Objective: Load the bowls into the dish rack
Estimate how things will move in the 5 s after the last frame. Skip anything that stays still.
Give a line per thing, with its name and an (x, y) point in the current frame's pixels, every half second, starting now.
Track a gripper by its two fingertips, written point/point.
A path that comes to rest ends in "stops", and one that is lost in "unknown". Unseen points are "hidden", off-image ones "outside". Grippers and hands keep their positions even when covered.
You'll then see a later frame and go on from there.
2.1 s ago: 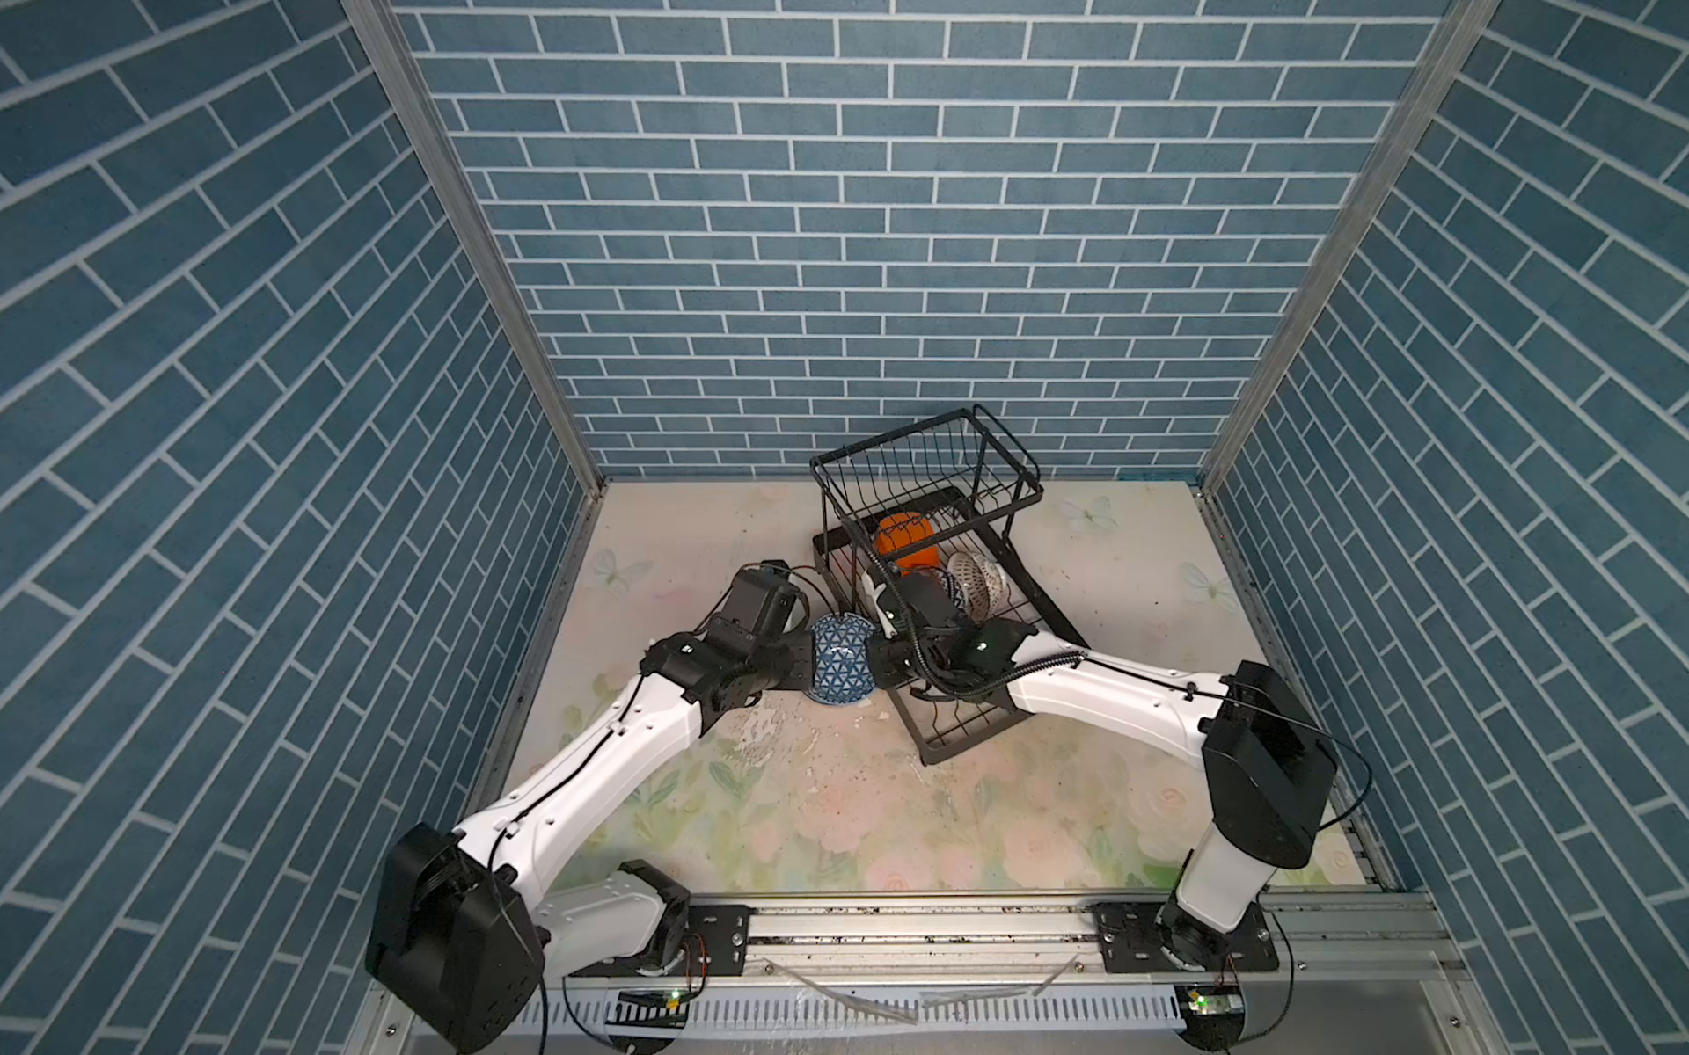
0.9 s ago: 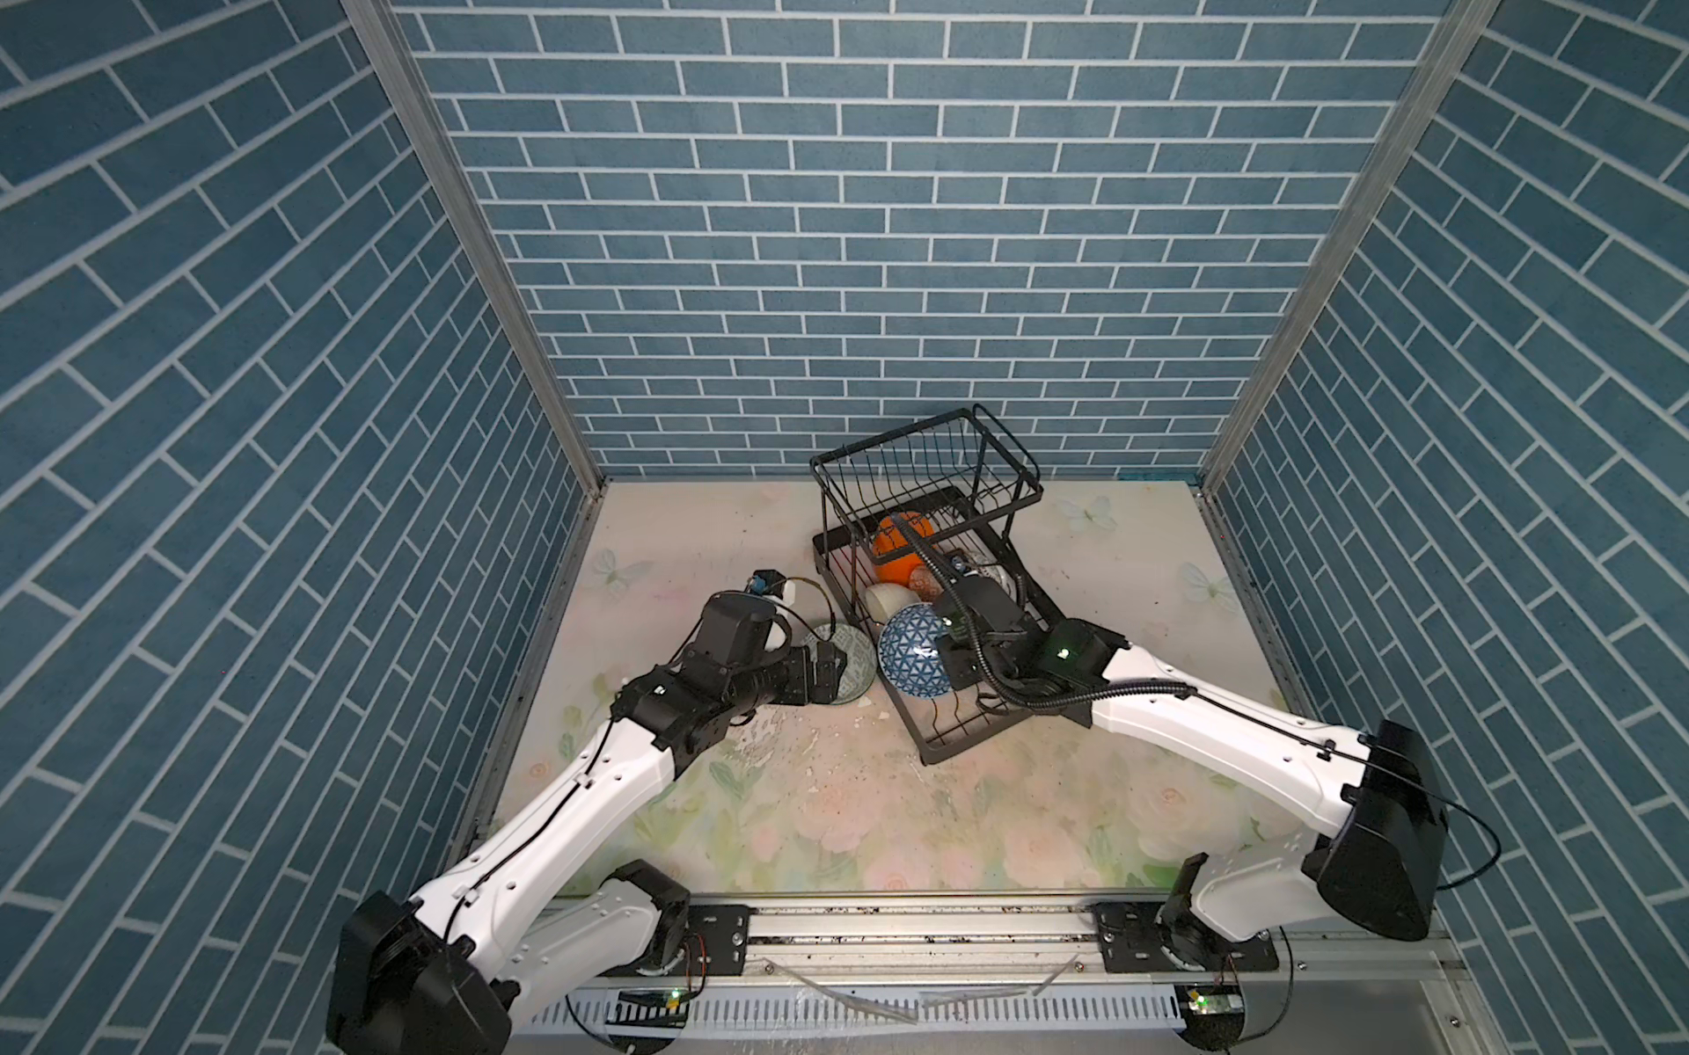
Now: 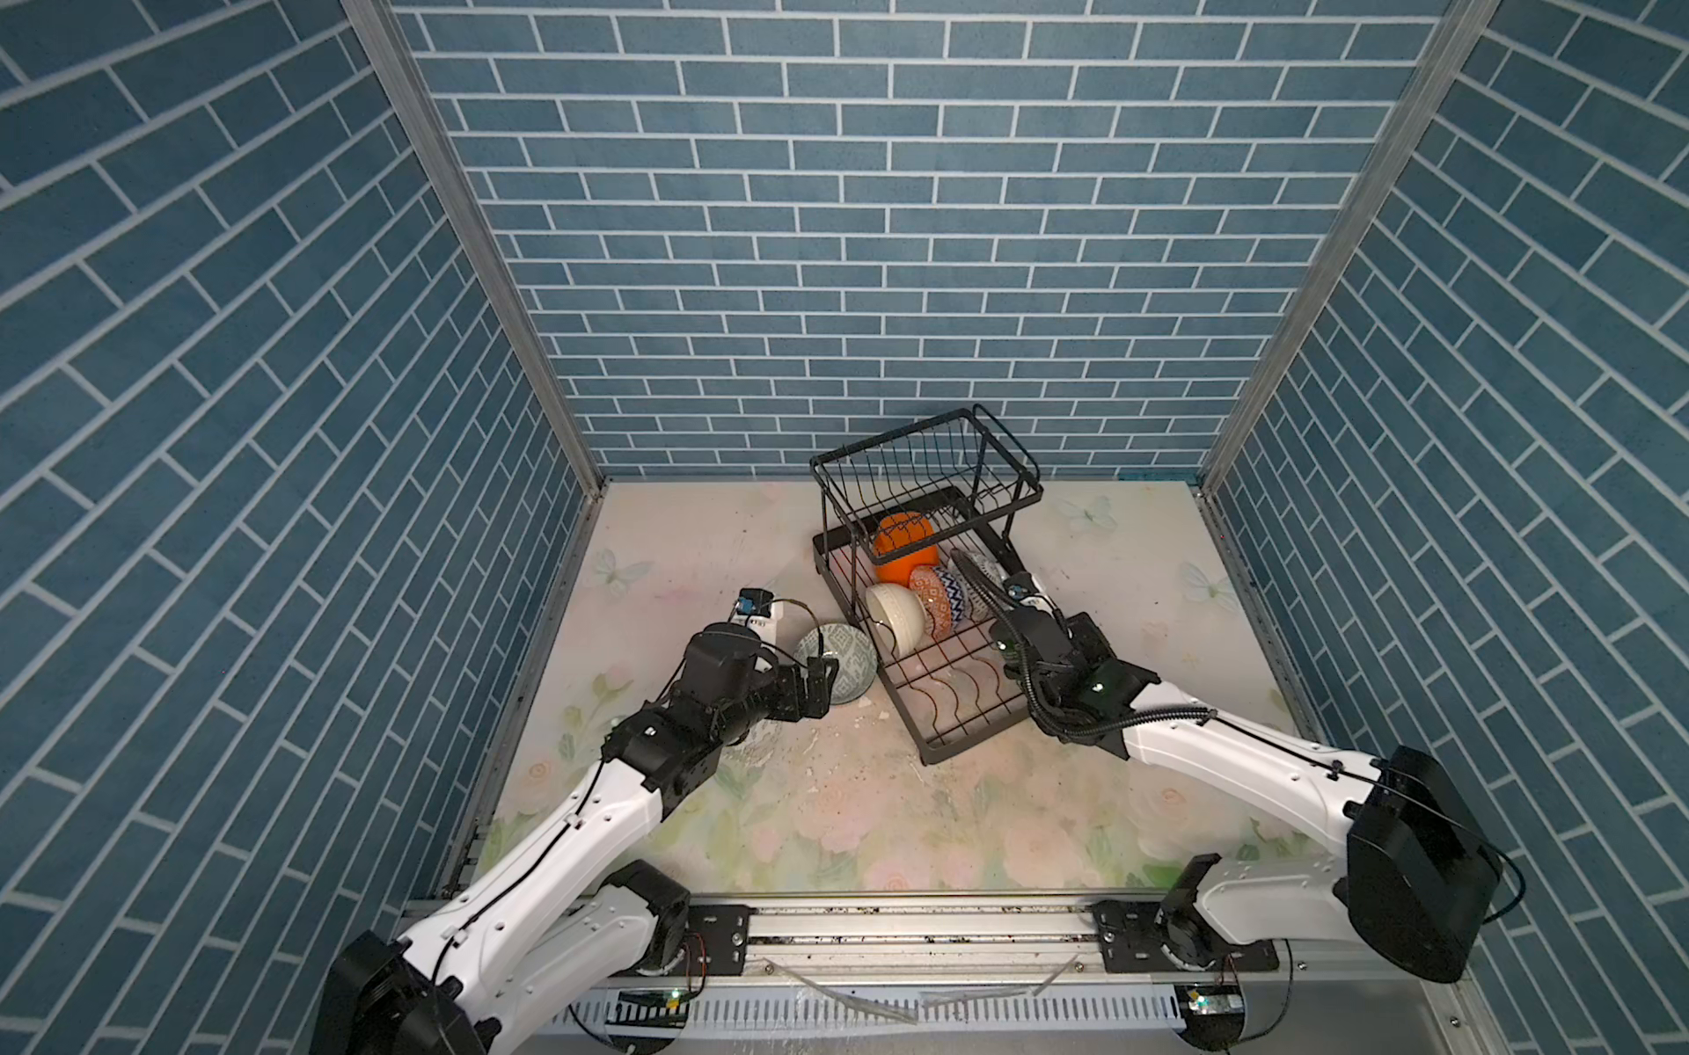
robot's right gripper: (1070, 623)/(1073, 621) (1067, 621)/(1069, 619) (1055, 611)/(1058, 610) (1053, 612)/(1055, 610) (1045, 623)/(1047, 621) (1044, 627)/(1049, 623) (1037, 644)/(1060, 626) (1027, 635)/(1064, 614) (1003, 615)/(1045, 595) (962, 635)/(1003, 616) (944, 651)/(979, 636)

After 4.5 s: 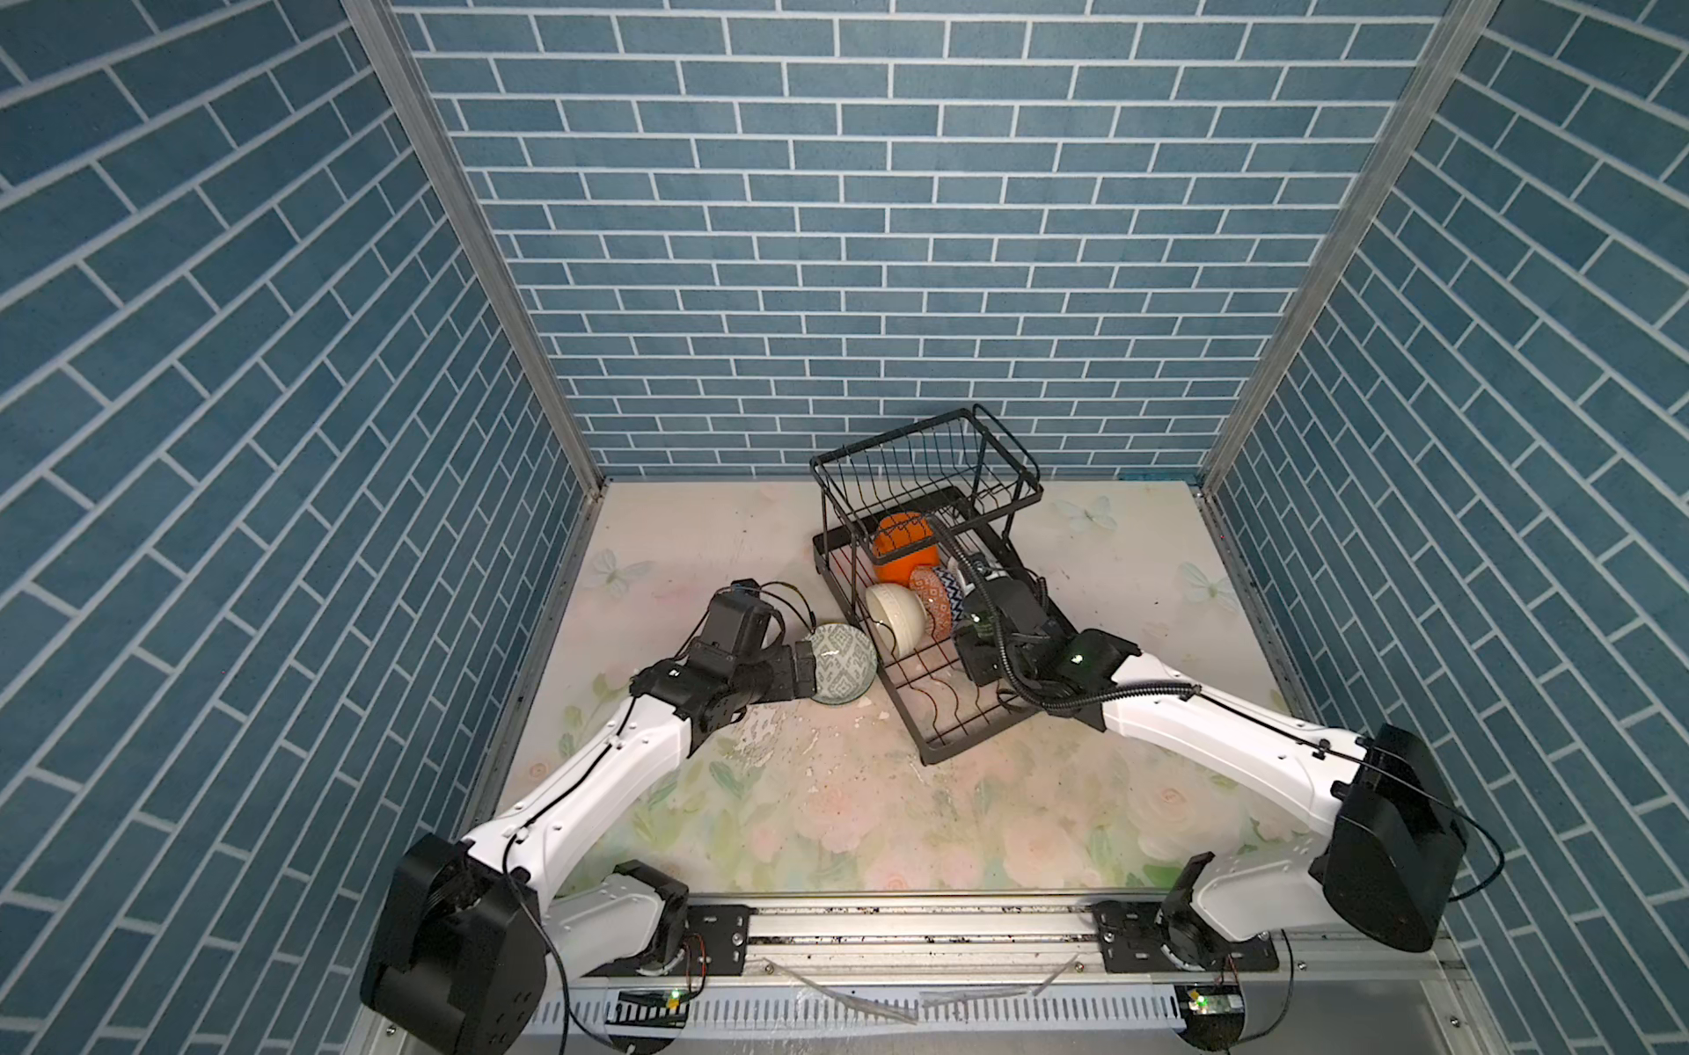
robot's left gripper: (749, 669)/(813, 663) (751, 662)/(812, 656) (767, 658)/(810, 658) (783, 661)/(800, 661) (794, 657)/(798, 657) (794, 656)/(797, 656) (796, 651)/(799, 651) (800, 647)/(803, 647) (805, 654)/(808, 654) stops
robot's right gripper: (962, 635)/(1003, 616) (944, 651)/(979, 636) (934, 657)/(962, 644) (933, 657)/(960, 644) (933, 658)/(960, 645) (932, 660)/(959, 647) (931, 661)/(957, 648) (908, 645)/(932, 633) (878, 649)/(900, 637) (876, 650)/(887, 644) (879, 642)/(883, 641)

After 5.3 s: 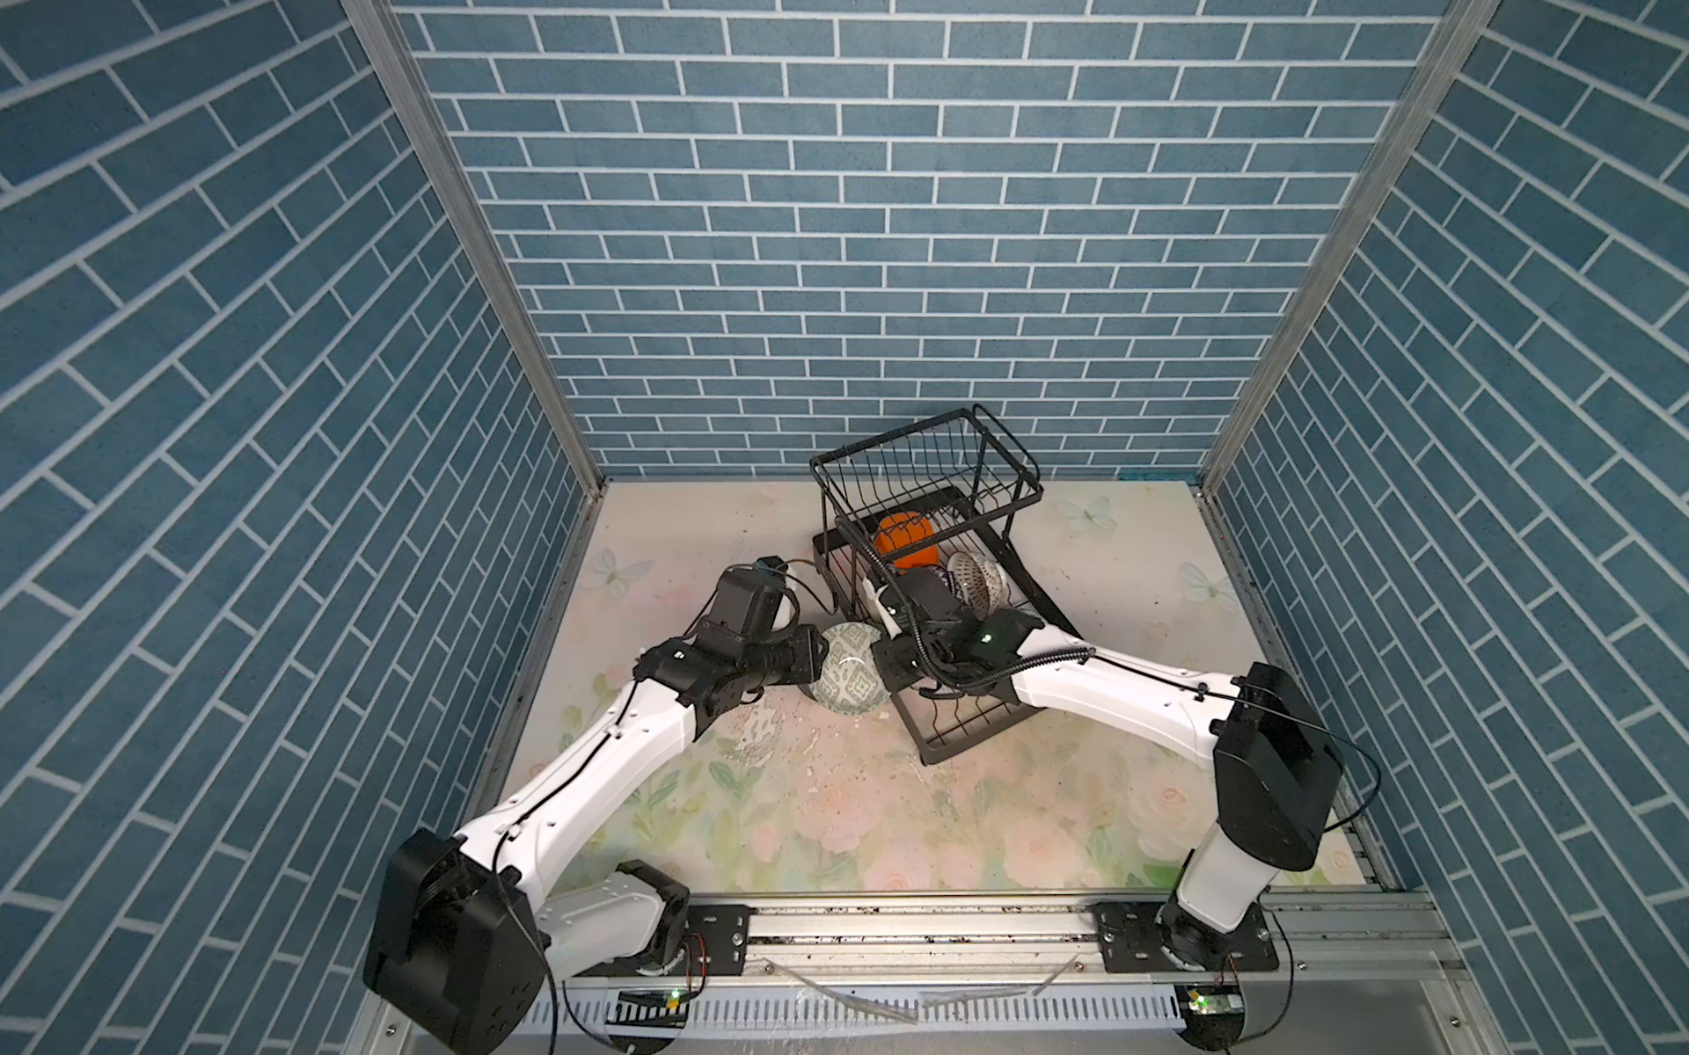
pale green patterned bowl: (850, 667) (885, 651) (943, 643) (979, 650) stops
robot's left gripper: (800, 648)/(828, 647) (778, 653)/(841, 650) (774, 655)/(838, 651) (767, 656)/(831, 653) (764, 648)/(828, 644) (761, 651)/(824, 646) stops
robot's right gripper: (880, 648)/(884, 646) (910, 628)/(914, 626) (985, 627)/(988, 625) (1020, 632)/(1023, 630) (1024, 626)/(1028, 623) (1017, 627)/(1019, 625) (1010, 631)/(1012, 629) (994, 637)/(996, 635) (991, 646)/(996, 641) (985, 654)/(997, 640) (977, 662)/(1001, 633)

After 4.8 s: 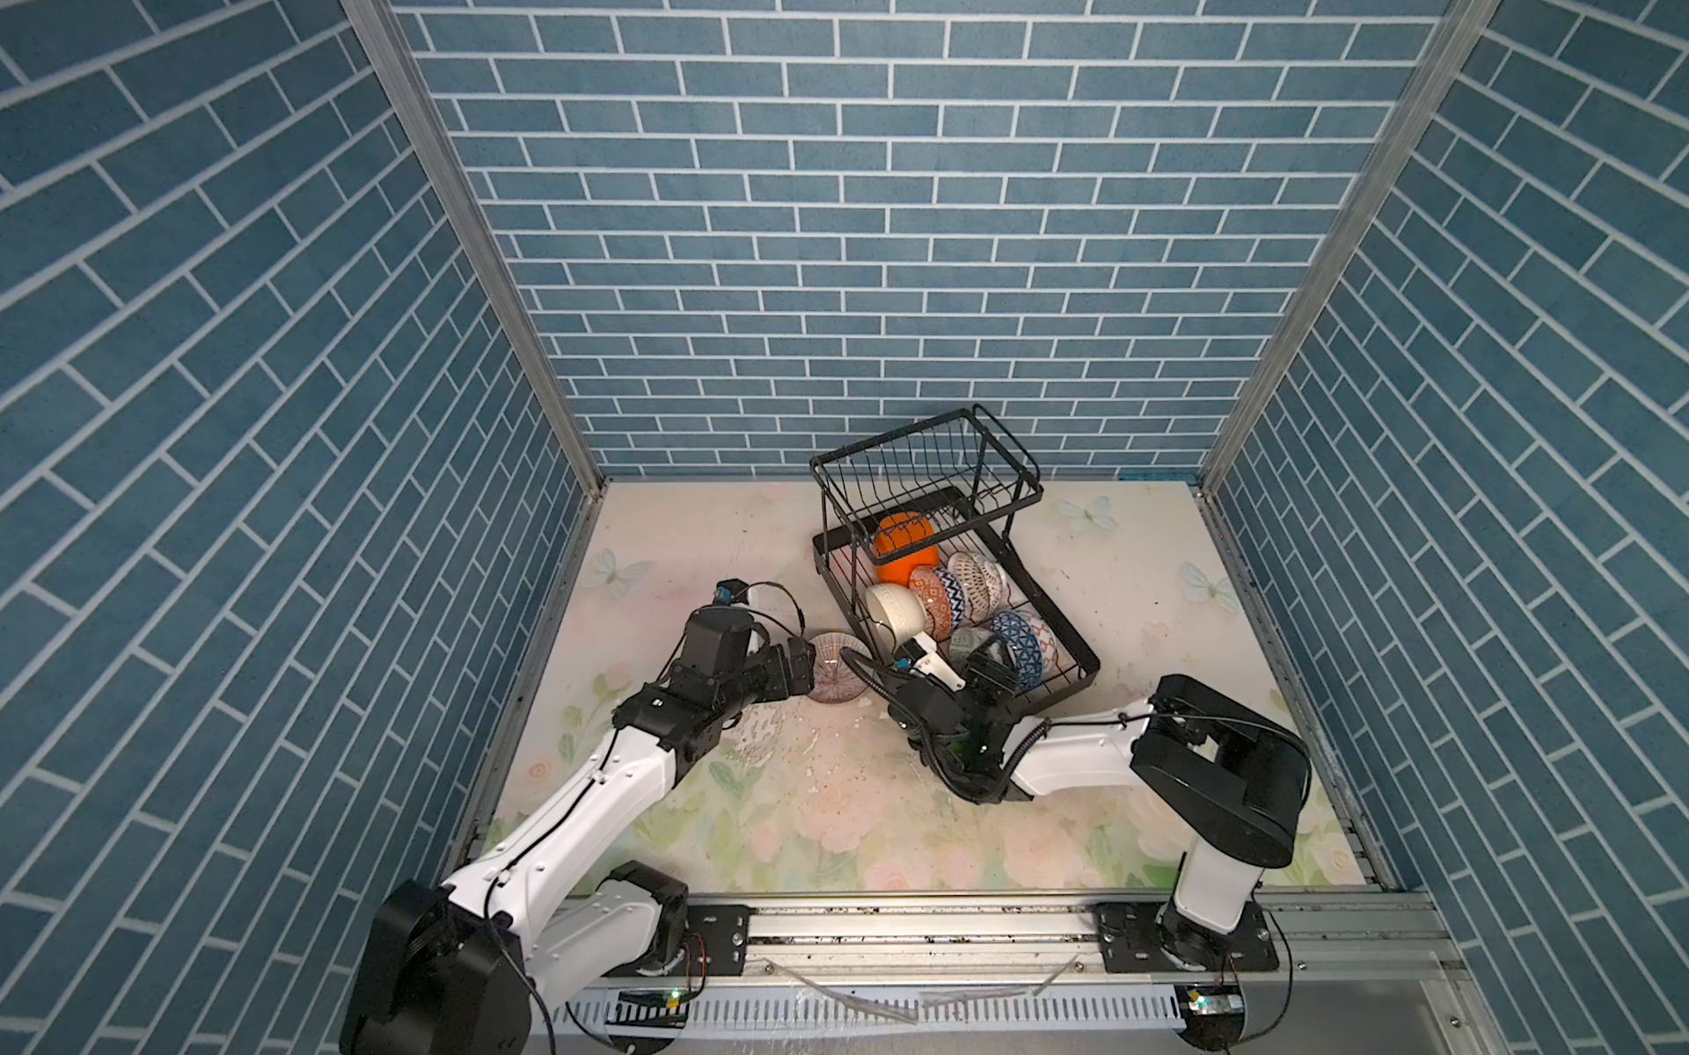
robot's left gripper: (751, 658)/(813, 650) (750, 660)/(812, 652) (749, 665)/(811, 656) (749, 667)/(812, 659) (749, 669)/(812, 661) (746, 680)/(809, 671) (739, 701)/(803, 691) (753, 681)/(813, 672) (778, 680)/(812, 674) (797, 677)/(805, 675) (798, 676)/(803, 675)
robot's right gripper: (981, 658)/(998, 637) (972, 662)/(1005, 624) (965, 649)/(1006, 612) (970, 631)/(1029, 599) (985, 631)/(1053, 605) (975, 629)/(1044, 605) (967, 638)/(1034, 613) (965, 641)/(1032, 615) (965, 641)/(1032, 616) (963, 650)/(1028, 624) (956, 650)/(1020, 623)

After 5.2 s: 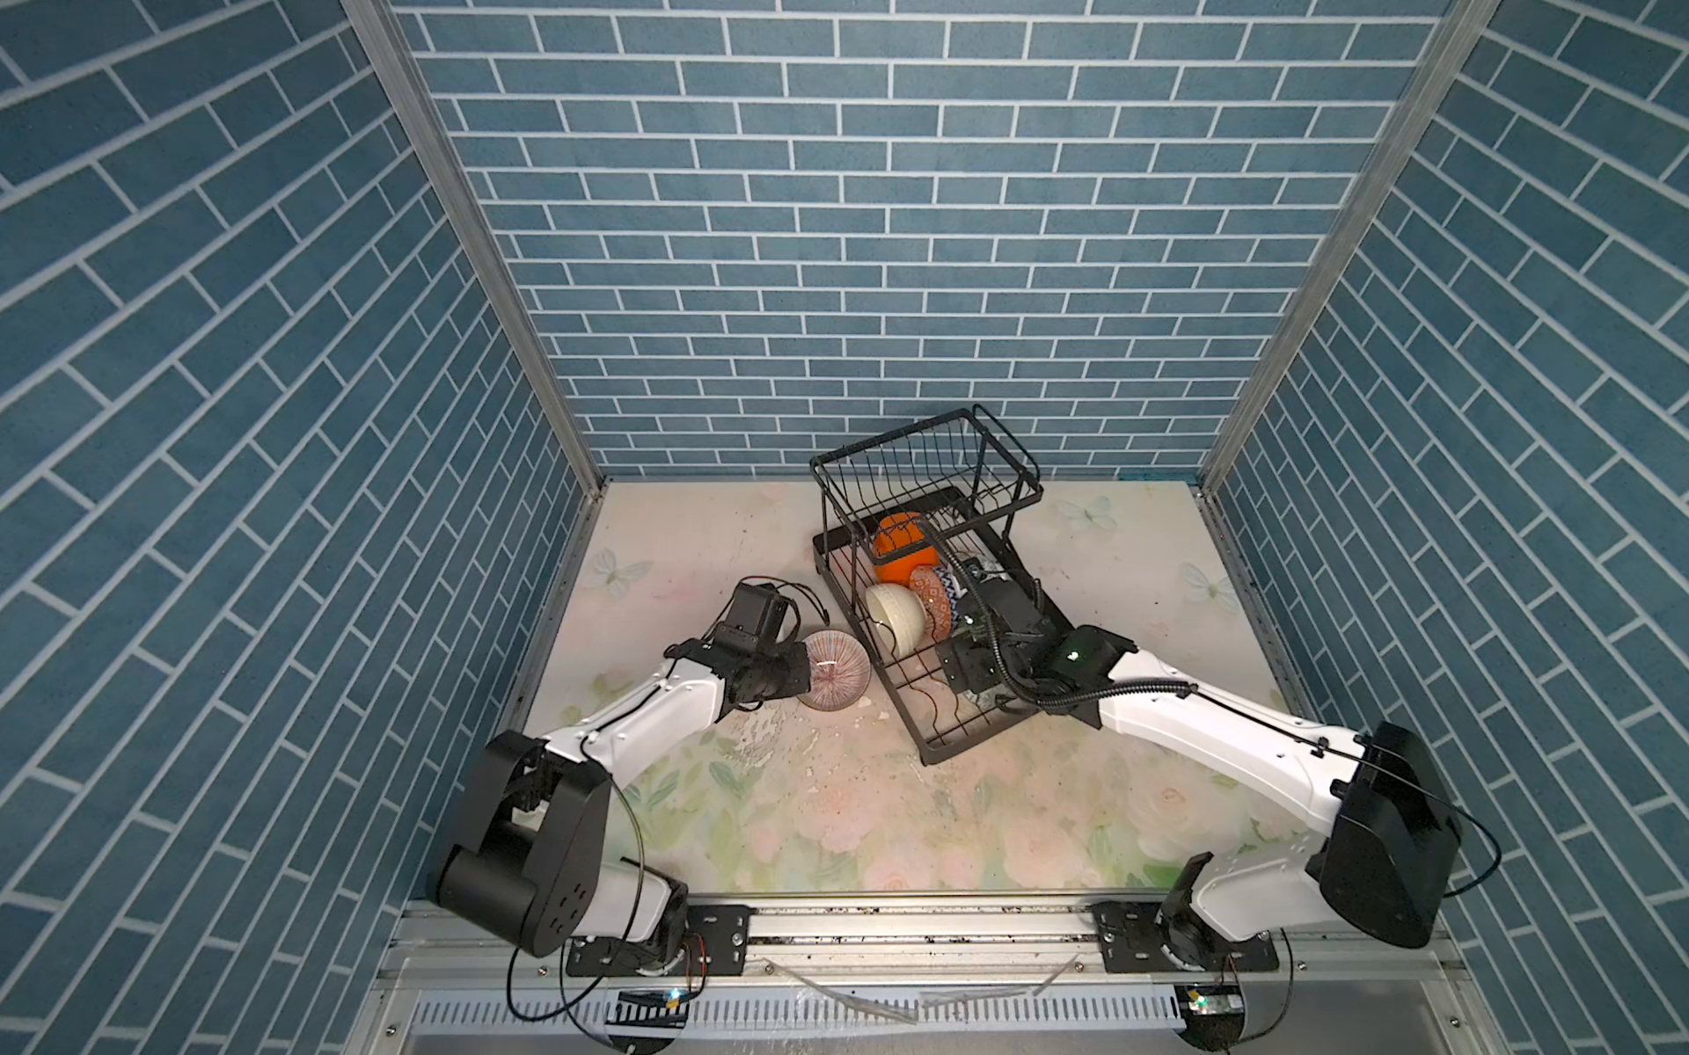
pink bowl: (831, 670) (836, 668) (841, 665) (848, 668) (855, 673) (858, 673) (858, 673) (863, 671) (870, 666) (878, 658) (900, 654)
robot's left gripper: (795, 673)/(800, 672) (795, 659)/(799, 658) (804, 663)/(809, 663) (815, 666)/(819, 665) (822, 668)/(826, 668) (824, 666)/(828, 665) (824, 665)/(828, 665) (818, 662)/(837, 661) (799, 660)/(854, 656) (779, 649)/(842, 645) (765, 656)/(829, 652)
robot's right gripper: (948, 649)/(1009, 622) (924, 653)/(978, 626) (885, 651)/(936, 621) (873, 649)/(917, 622) (878, 648)/(908, 629) (884, 641)/(891, 637) (886, 642)/(890, 639) (892, 646)/(895, 644) (897, 641)/(900, 639) (907, 628)/(910, 626) (935, 627)/(939, 624)

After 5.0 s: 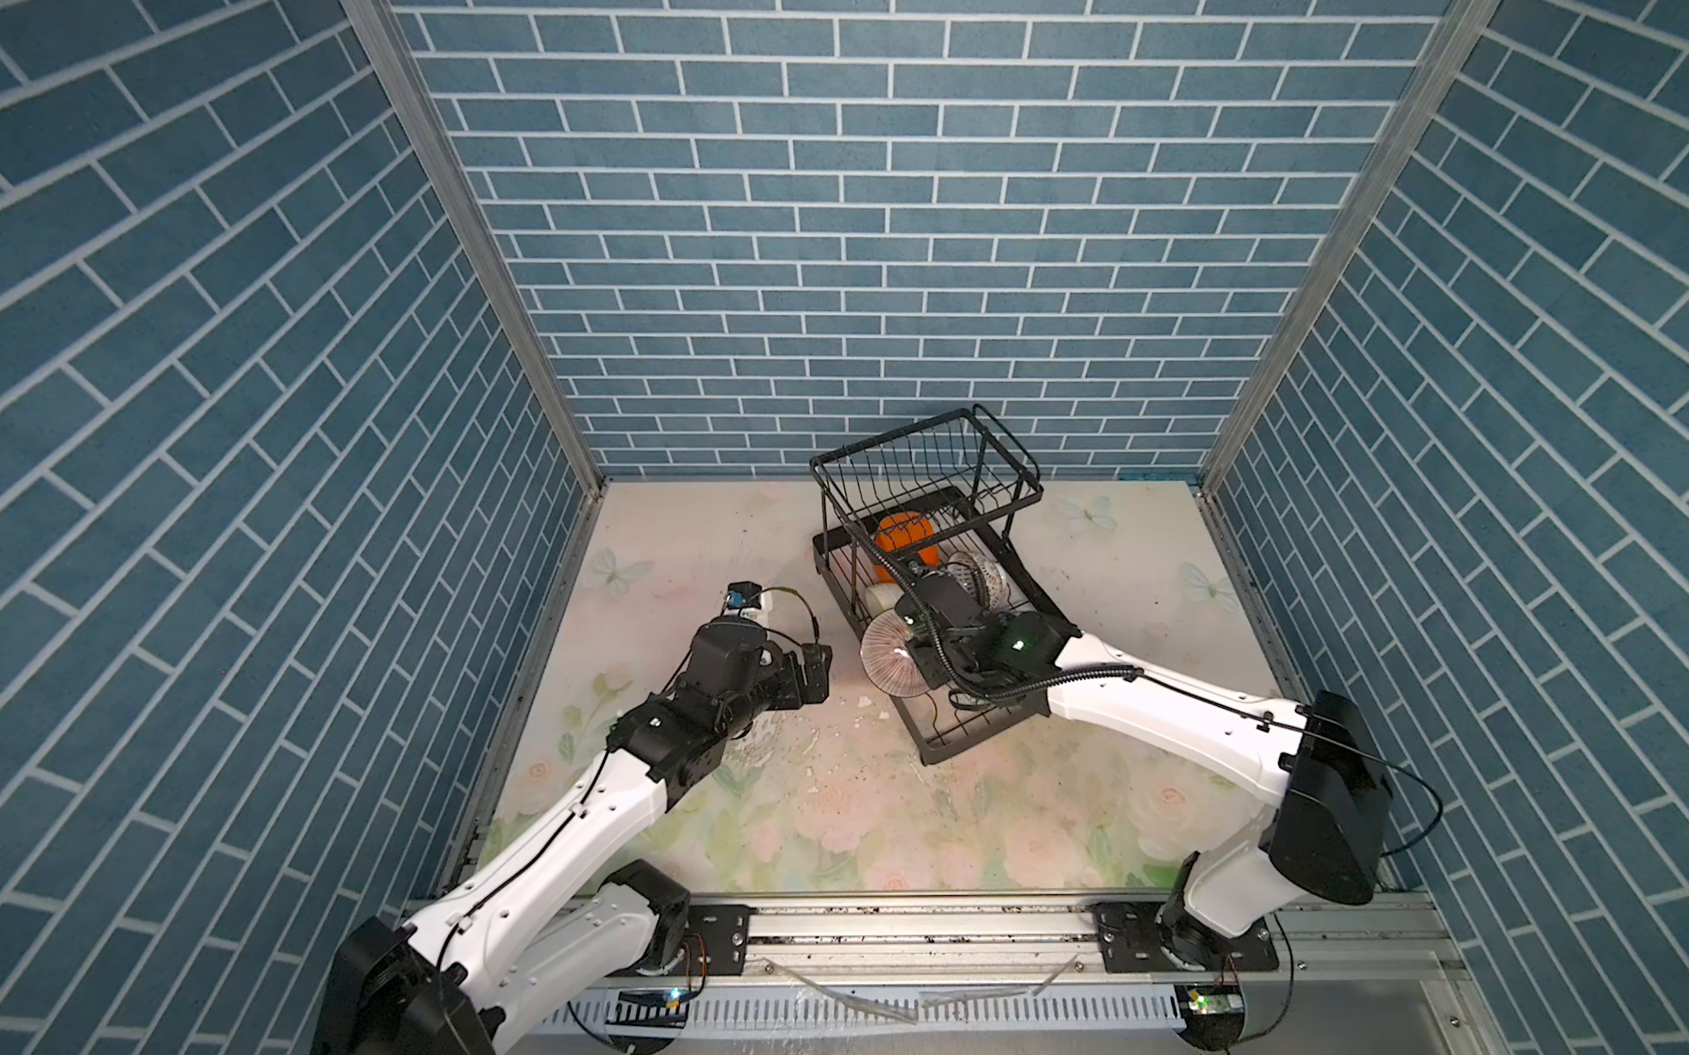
pink bowl: (900, 654) (917, 662) (934, 671) hidden (945, 670) (943, 672) stops
robot's left gripper: (765, 656)/(829, 652) (758, 657)/(822, 652) (750, 653)/(815, 648) (742, 654)/(807, 647) (737, 653)/(802, 645) (734, 653)/(799, 645) (734, 654)/(799, 646) (733, 654)/(798, 646) (728, 657)/(793, 648) stops
robot's right gripper: (935, 627)/(939, 624) (974, 631)/(978, 629) (969, 632)/(973, 629) (968, 636)/(970, 633) (964, 645)/(966, 643) (964, 649)/(966, 646) (959, 655)/(961, 652) (950, 664)/(952, 662) (947, 670)/(949, 668) (940, 683)/(945, 677) (934, 696)/(947, 680)

